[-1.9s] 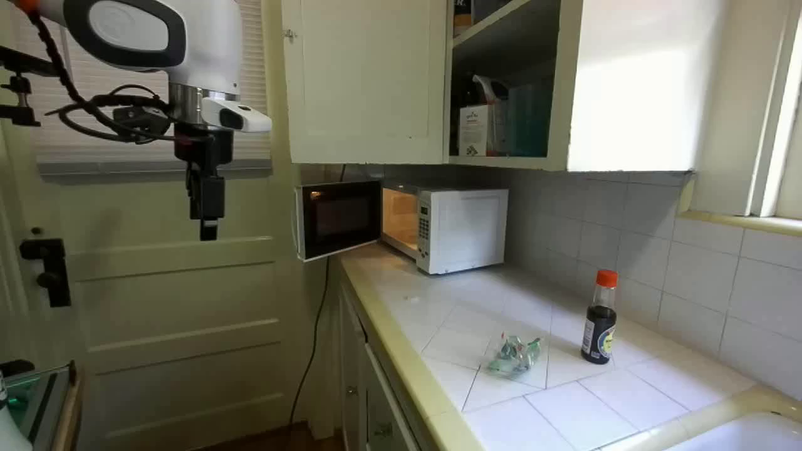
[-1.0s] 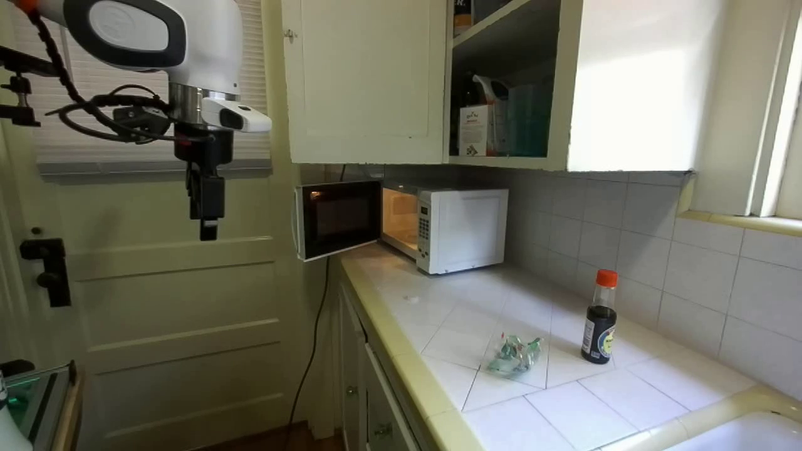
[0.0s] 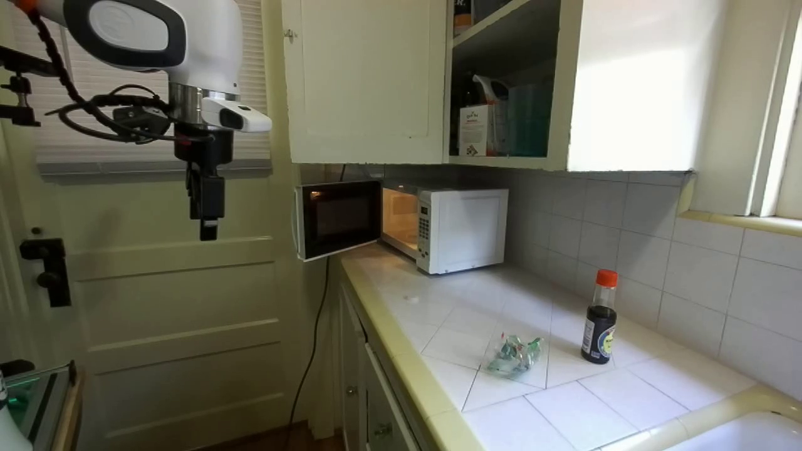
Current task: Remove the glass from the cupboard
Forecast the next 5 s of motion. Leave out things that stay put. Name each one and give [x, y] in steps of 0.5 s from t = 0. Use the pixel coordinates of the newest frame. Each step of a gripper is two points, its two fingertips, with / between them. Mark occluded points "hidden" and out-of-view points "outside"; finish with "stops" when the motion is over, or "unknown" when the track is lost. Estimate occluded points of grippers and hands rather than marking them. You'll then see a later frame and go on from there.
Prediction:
gripper: [209, 240]/[198, 222] [209, 240]/[198, 222] [209, 240]/[198, 222] [209, 240]/[198, 222] [209, 240]/[198, 222] [209, 240]/[198, 222] [209, 240]/[198, 222] [209, 240]/[198, 222] [209, 240]/[198, 222] [217, 234]/[207, 216] [284, 175]/[269, 167]

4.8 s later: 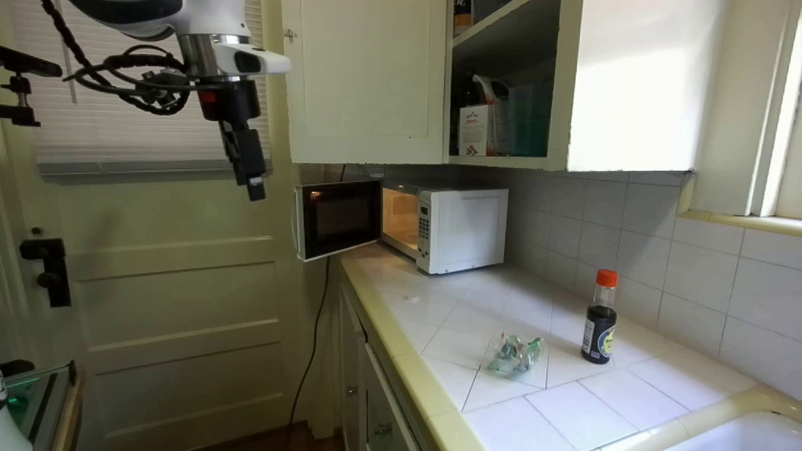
gripper: [257, 202]/[244, 189] [320, 122]/[301, 123] [324, 111]/[301, 110] [375, 69]/[350, 80] [461, 56]/[432, 77] [497, 78]/[467, 91] [509, 79]/[479, 93] [519, 113]/[492, 120] [527, 117]/[500, 124] [534, 132]/[507, 141] [535, 132]/[508, 141]

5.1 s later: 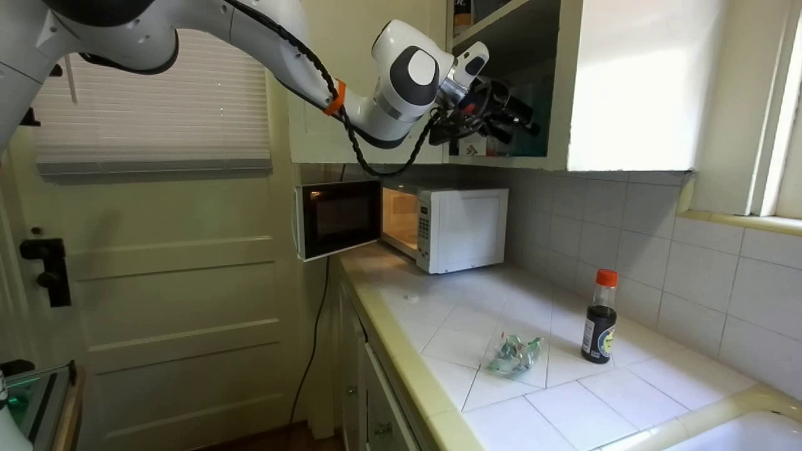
teal translucent glass: [529, 120] [529, 120] [525, 118] [510, 112] [481, 148] [447, 195] [458, 228] [477, 245] [476, 253] [488, 272] [501, 275]
gripper: [537, 133]/[510, 141] [540, 137]/[518, 144] [539, 136]/[517, 144] [524, 130]/[502, 139] [474, 146]/[452, 151] [421, 212]/[403, 207] [466, 253]/[448, 245] [474, 270]/[457, 264] [476, 273]/[459, 266] [488, 291]/[473, 285] [504, 293]/[489, 287]

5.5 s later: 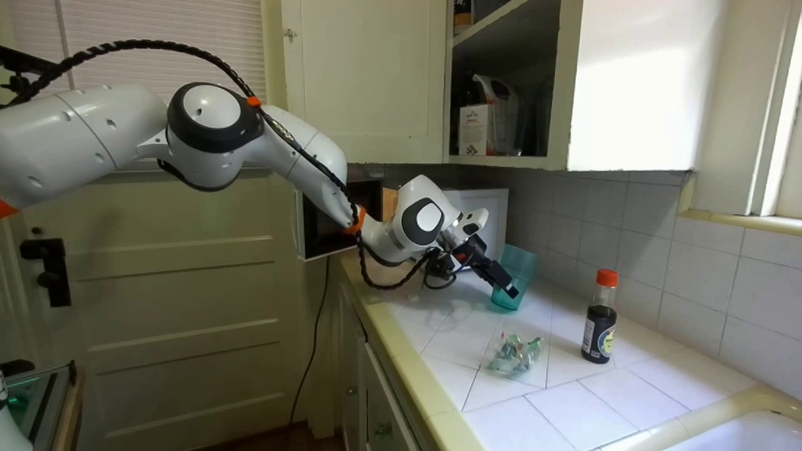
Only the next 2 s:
gripper: [514, 294]/[500, 289] [520, 297]/[503, 290] [513, 306]/[496, 298] [485, 303]/[465, 294] [458, 312]/[437, 302]

